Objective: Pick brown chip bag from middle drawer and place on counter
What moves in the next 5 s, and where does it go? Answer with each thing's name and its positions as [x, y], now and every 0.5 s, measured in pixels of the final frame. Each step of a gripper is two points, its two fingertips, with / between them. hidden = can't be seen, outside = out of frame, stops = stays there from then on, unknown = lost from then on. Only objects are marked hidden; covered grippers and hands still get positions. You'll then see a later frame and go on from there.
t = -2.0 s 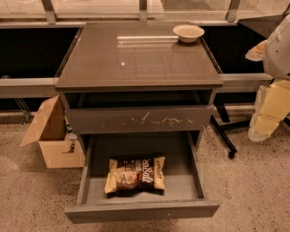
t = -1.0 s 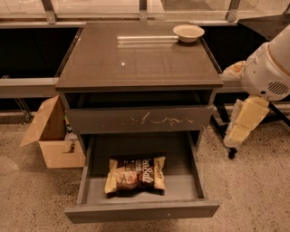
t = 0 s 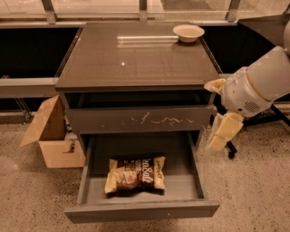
robot gripper: [205, 86]/[210, 150] [194, 98]/[198, 158] [183, 110]/[185, 167] [174, 121]/[175, 174] [169, 129]/[169, 179] [164, 137]/[163, 184] [159, 143]/[157, 188] [156, 146]/[154, 190] [154, 148]/[151, 190] [151, 149]/[149, 190] [150, 151]/[148, 189]

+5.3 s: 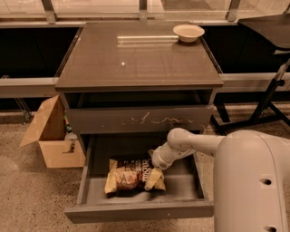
brown chip bag: [135, 174] [135, 174] [135, 175] [135, 177] [137, 174] [140, 172] [140, 171] [147, 164] [151, 159] [155, 154] [161, 143]
robot gripper: [149, 151]/[147, 188] [148, 154]/[146, 187] [146, 160]/[145, 182] [147, 164]/[147, 177] [151, 162]/[152, 169] [153, 159]/[155, 167] [154, 158]/[155, 165] [161, 150]/[163, 158] [164, 145]/[167, 152] [168, 138]/[171, 146] [176, 127]/[178, 135]

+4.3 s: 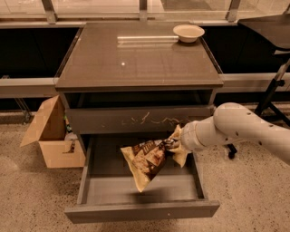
brown chip bag: [152, 157] [159, 146] [166, 135] [171, 124] [173, 113] [176, 102] [175, 96] [175, 89] [175, 71] [176, 63] [177, 54]
robot gripper: [166, 142]/[168, 150] [173, 131]/[175, 139] [181, 119]/[183, 128] [186, 108]/[188, 117] [188, 97]/[189, 106] [189, 85]/[191, 94] [188, 79]/[190, 88] [186, 70]/[188, 80] [187, 49]/[188, 59] [188, 40]/[189, 50] [188, 32]/[190, 42]

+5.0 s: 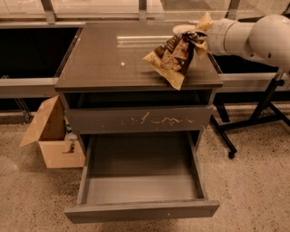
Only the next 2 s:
brown chip bag: [177, 54] [172, 55] [169, 56] [166, 59] [167, 62]
robot gripper: [188, 32]/[190, 42] [185, 34]/[187, 44] [183, 32]/[182, 48] [186, 26]/[177, 55] [196, 13]/[175, 68]

